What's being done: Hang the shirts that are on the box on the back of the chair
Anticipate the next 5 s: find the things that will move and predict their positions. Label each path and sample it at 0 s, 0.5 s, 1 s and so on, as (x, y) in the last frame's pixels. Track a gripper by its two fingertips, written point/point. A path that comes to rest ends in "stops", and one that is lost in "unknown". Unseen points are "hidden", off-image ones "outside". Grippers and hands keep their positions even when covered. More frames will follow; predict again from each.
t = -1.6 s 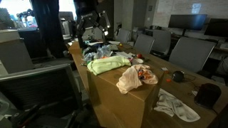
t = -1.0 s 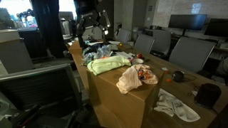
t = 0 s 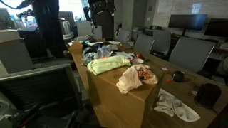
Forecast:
gripper: (113, 22)/(98, 28) (112, 25)/(99, 28) (113, 33)/(101, 36) (112, 42)/(101, 43) (112, 50)/(101, 51) (114, 55)/(104, 57) (119, 53)/(108, 55) (118, 58)/(108, 59) (119, 58)/(109, 59) (119, 62)/(109, 63) (116, 63)/(112, 63)

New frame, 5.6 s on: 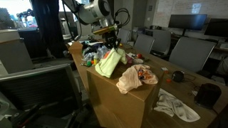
green, pink and orange shirt: (112, 62) (109, 52) (103, 44) (94, 40) (89, 39) (79, 40) (73, 42) (64, 47) (54, 51) (51, 52) (47, 54)
gripper: (117, 54)/(115, 54) (112, 41)/(110, 42) (104, 32)/(103, 33) (95, 27)/(94, 28) (89, 26)/(87, 27) (79, 27)/(77, 28) (71, 29)/(70, 30) (63, 33)/(62, 34) (52, 37)/(50, 37) (50, 38)/(48, 38) (48, 38)/(46, 38)

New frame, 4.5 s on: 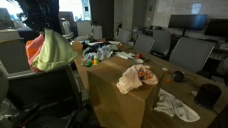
green, pink and orange shirt: (51, 52) (47, 54) (43, 57) (39, 67) (39, 68) (39, 69) (39, 70) (40, 70) (41, 69) (42, 68) (43, 71)
gripper: (50, 38)/(48, 38) (48, 38)/(46, 38) (43, 42)/(41, 43) (38, 52)/(36, 53) (38, 52)/(36, 52) (38, 50)/(36, 51) (39, 54)/(37, 55) (39, 54)/(37, 55) (41, 53)/(39, 54) (42, 53)/(41, 55) (45, 52)/(38, 56)

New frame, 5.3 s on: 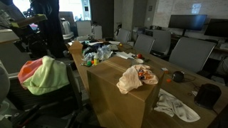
gripper: (47, 49)/(37, 56) (62, 37)/(52, 46) (86, 20)/(77, 29) (115, 12)/(104, 23) (129, 20)/(115, 29) (122, 39)/(109, 41) (125, 50)/(113, 50) (126, 58)/(115, 57) (119, 68)/(110, 64) (122, 77)/(114, 71) (126, 78)/(118, 71)

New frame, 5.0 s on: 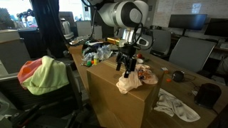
peach printed shirt: (136, 78) (136, 78) (136, 78) (136, 78) (136, 78) (137, 75) (133, 66) (121, 51) (108, 37) (96, 30) (85, 31)
gripper: (126, 78)/(118, 71) (129, 77)/(121, 71) (128, 81)/(120, 75) (126, 82)/(121, 78) (123, 81)/(123, 80) (128, 74)/(127, 74) (131, 42)/(131, 42) (117, 18)/(117, 18) (108, 4)/(108, 4) outside (86, 3)/(85, 3)

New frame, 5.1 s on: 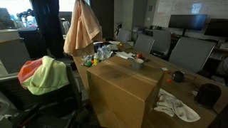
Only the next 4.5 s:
peach printed shirt: (82, 31) (76, 31) (64, 30) (52, 32) (48, 32) (45, 30) (45, 29) (46, 30) (46, 30) (52, 32)
gripper: (84, 3)/(83, 3) (77, 2)/(77, 2) (63, 1)/(62, 1) (49, 4)/(49, 4) (45, 3)/(44, 3) (41, 1)/(40, 1) (42, 1)/(41, 1) (43, 7)/(43, 7) (43, 8)/(43, 8) (50, 10)/(50, 11)

